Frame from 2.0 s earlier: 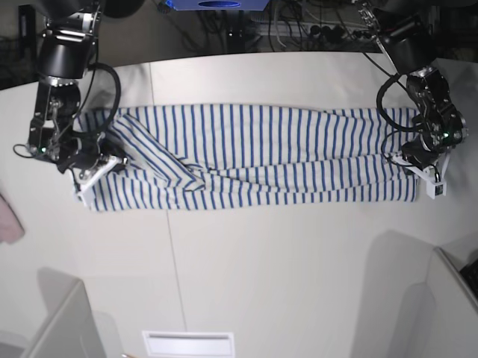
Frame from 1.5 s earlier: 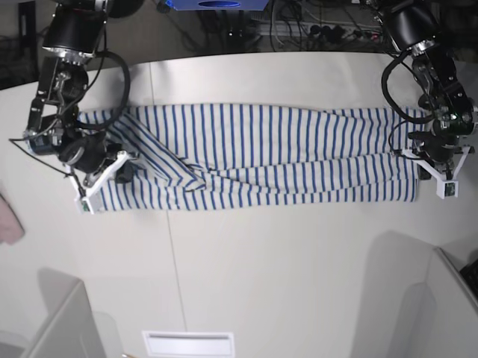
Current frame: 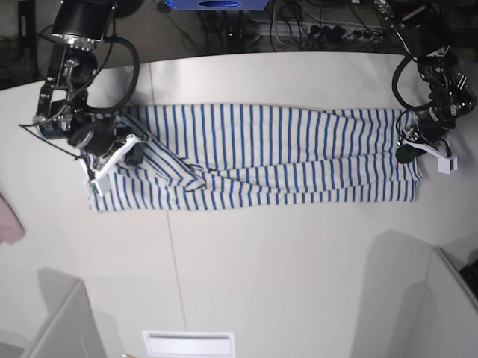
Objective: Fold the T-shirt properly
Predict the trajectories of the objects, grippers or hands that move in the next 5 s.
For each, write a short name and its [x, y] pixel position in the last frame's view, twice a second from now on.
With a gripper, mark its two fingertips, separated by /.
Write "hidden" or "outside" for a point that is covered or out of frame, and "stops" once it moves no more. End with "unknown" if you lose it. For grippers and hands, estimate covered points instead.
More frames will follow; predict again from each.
blue and white striped T-shirt: [249, 157] [257, 157] [265, 156] [250, 155] [243, 155] [239, 155] stops
robot's left gripper: [402, 159]/[400, 159] [434, 168]/[432, 168] [392, 170]/[389, 170] [333, 166]/[329, 165] [297, 170]/[293, 169] [289, 167]/[285, 166] [291, 163]/[287, 162] [290, 161]/[287, 159] [292, 171]/[281, 166] [238, 164]/[214, 149] [388, 156]/[388, 156]
robot's right gripper: [138, 166]/[138, 166] [139, 159]/[139, 159] [139, 159]/[139, 159] [143, 159]/[143, 159] [143, 159]/[143, 159] [143, 159]/[143, 159] [143, 159]/[143, 159] [143, 158]/[143, 158] [143, 156]/[143, 156] [143, 156]/[143, 156] [119, 184]/[97, 179]

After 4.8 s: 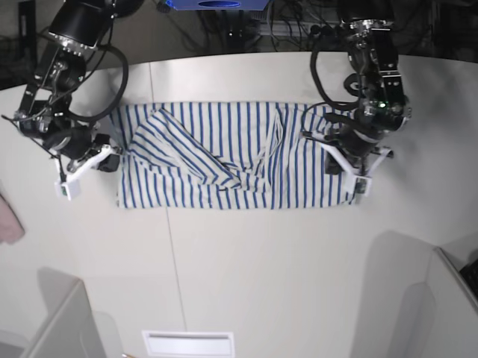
blue and white striped T-shirt: [238, 155] [238, 155] [238, 155] [238, 157] [241, 160] [251, 163] [260, 167] [267, 168] [270, 167] stops
robot's left gripper: [322, 172]/[322, 172] [449, 131]/[449, 131] [434, 127]/[434, 127] [394, 141]/[394, 141] [354, 165]/[354, 165] [321, 177]/[320, 177] [330, 176]/[330, 176] [334, 170]/[334, 170] [338, 168]/[338, 168] [408, 143]/[408, 143] [425, 141]/[424, 141]
robot's right gripper: [113, 173]/[113, 173] [122, 165]/[105, 159] [143, 163]/[128, 158] [161, 168]/[148, 164] [146, 179]/[144, 180] [172, 210]/[169, 211] [254, 195]/[251, 196] [287, 190]/[283, 192] [295, 167]/[292, 169] [316, 158]/[284, 179] [337, 177]/[306, 194]

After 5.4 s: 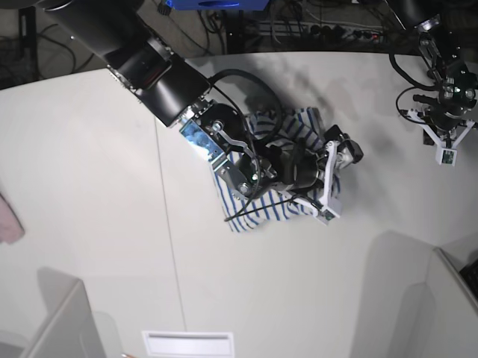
blue and white striped T-shirt: [273, 166] [275, 166] [275, 166] [274, 165] [274, 163] [274, 163] [274, 163] [276, 163] [288, 163] [251, 156] [233, 152]
robot's left gripper: [425, 143]/[425, 143] [425, 144]/[425, 144] [425, 144]/[425, 144] [427, 148]/[427, 148] [416, 147]/[416, 147] [381, 148]/[369, 147] [346, 157]/[320, 164] [320, 160]/[291, 169] [318, 161]/[314, 161] [290, 175]/[287, 172] [249, 177]/[248, 172]
robot's right gripper: [358, 164]/[329, 183] [313, 208]/[313, 208] [258, 194]/[258, 194] [299, 147]/[299, 147] [315, 114]/[315, 115] [247, 130]/[247, 130] [235, 118]/[235, 118] [210, 140]/[210, 140] [152, 148]/[152, 148] [127, 147]/[127, 147] [115, 145]/[114, 145]

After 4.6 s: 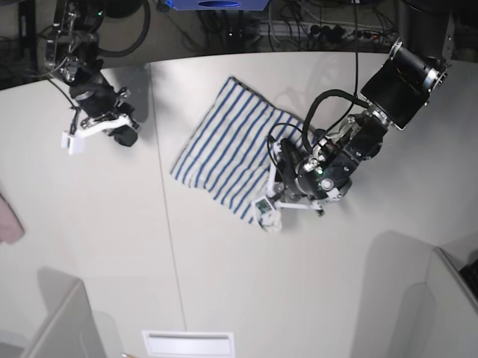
blue and white striped T-shirt: [243, 154] [230, 152] [224, 146] [223, 143] [223, 148] [220, 153] stops
robot's left gripper: [276, 176]/[273, 172] [248, 183]/[247, 178] [238, 175]/[240, 171] [227, 182]/[228, 177] [216, 193]/[217, 188] [218, 202]/[221, 185] [224, 238]/[223, 220] [274, 267]/[274, 267] [355, 166]/[355, 166] [352, 30]/[351, 30] outside
robot's right gripper: [125, 148]/[125, 148] [115, 145]/[115, 145] [115, 131]/[115, 130] [141, 126]/[141, 126] [162, 116]/[162, 116] [158, 114]/[158, 114] [145, 118]/[145, 118] [105, 146]/[105, 146] [106, 111]/[105, 111] [112, 32]/[112, 32] outside

